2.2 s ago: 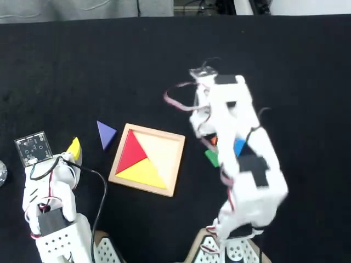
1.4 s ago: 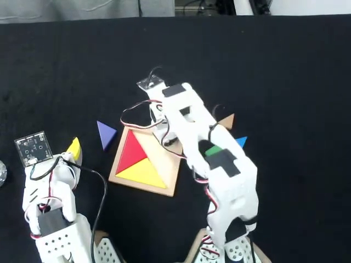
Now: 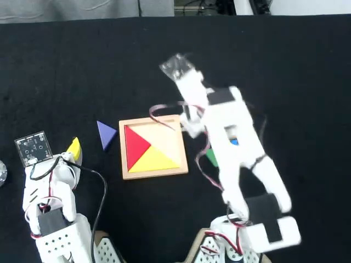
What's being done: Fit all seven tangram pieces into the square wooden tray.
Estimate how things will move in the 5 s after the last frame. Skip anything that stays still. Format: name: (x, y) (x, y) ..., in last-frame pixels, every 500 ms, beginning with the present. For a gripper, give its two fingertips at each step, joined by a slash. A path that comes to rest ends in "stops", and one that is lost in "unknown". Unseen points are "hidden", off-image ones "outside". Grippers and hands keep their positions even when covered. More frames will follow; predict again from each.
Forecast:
right gripper: (201, 129)/(208, 125) (205, 134)/(224, 123) (202, 134)/(223, 123) (202, 134)/(221, 123) (202, 134)/(220, 123) (202, 134)/(219, 123) (201, 135)/(217, 124) (200, 135)/(215, 125) (200, 135)/(214, 126) stops

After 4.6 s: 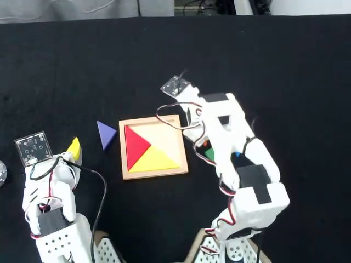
orange parallelogram: (207, 131) (206, 131) (205, 131) (207, 133) (209, 131) (209, 114) (204, 107) (196, 103) (192, 101) (206, 104) (220, 107)
right gripper: (200, 136)/(213, 127) (199, 136)/(212, 127) (197, 136)/(211, 128) (200, 136)/(214, 127) (202, 132)/(216, 124) (204, 115)/(217, 107) (198, 107)/(211, 99) (188, 104)/(202, 95) (184, 102)/(198, 92) (192, 109)/(213, 98) (204, 113)/(230, 102)

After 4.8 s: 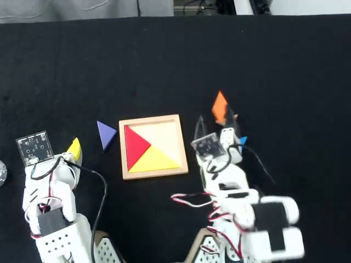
right gripper: (201, 116)/(228, 104) (209, 109)/(234, 99) (216, 103)/(239, 97) (216, 99)/(239, 107) (214, 95)/(235, 105) (211, 95)/(232, 100) (208, 95)/(228, 95) (209, 98)/(227, 98) (213, 108)/(229, 105) (218, 102)/(237, 102) (218, 103)/(236, 104)

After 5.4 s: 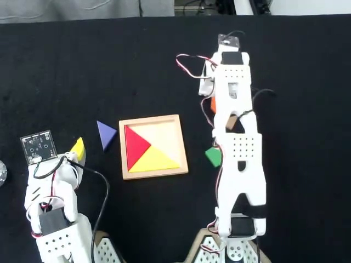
orange parallelogram: (220, 107) (220, 106) (214, 107) (200, 106) (182, 136) (175, 147) (173, 150) (174, 153) stops
right gripper: (216, 102)/(233, 105) (215, 101)/(231, 106) (213, 101)/(227, 105) (196, 101)/(210, 101) (175, 134)/(189, 131) (167, 145)/(182, 142) (166, 146)/(180, 144) (166, 149)/(181, 147) (165, 149)/(181, 146) (164, 149)/(180, 145) (163, 147)/(180, 142)

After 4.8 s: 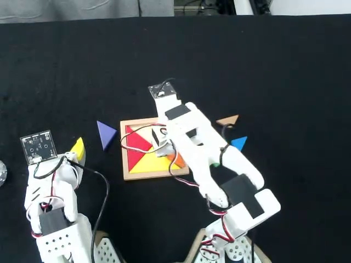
left gripper: (81, 138)/(78, 140) (81, 138)/(78, 140) (81, 138)/(78, 140) (81, 138)/(78, 140) (81, 138)/(78, 140) (81, 138)/(78, 140) (106, 146)/(89, 144) (120, 136)/(91, 133) (118, 124)/(89, 128) (115, 122)/(88, 133) (115, 123)/(88, 136)
right gripper: (163, 150)/(180, 145) (163, 144)/(180, 139) (163, 139)/(180, 134) (166, 134)/(183, 129) (183, 131)/(200, 128) (199, 128)/(217, 127) (211, 125)/(229, 125) (215, 124)/(233, 124) stops

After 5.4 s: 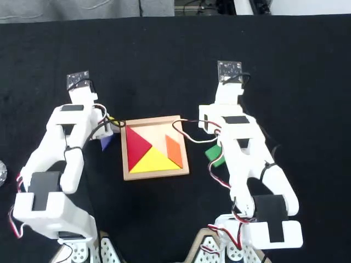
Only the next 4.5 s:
purple triangle: (105, 135) (95, 136) (94, 138) (94, 138) (101, 132) (108, 127) (115, 122) (165, 122) (171, 127) (170, 128)
left gripper: (118, 124)/(92, 137) (105, 125)/(84, 139) (103, 125)/(83, 144) (103, 125)/(84, 145) (108, 122)/(92, 138) (113, 118)/(99, 132) (118, 115)/(106, 125) (169, 111)/(155, 125) (175, 116)/(162, 130) (175, 115)/(162, 131)
right gripper: (215, 124)/(233, 124) (215, 124)/(233, 124) (215, 124)/(233, 124) (215, 124)/(233, 124) (215, 124)/(233, 124) (215, 124)/(233, 124) (215, 124)/(233, 124) (242, 124)/(259, 128) (247, 124)/(264, 129) (247, 124)/(264, 129)

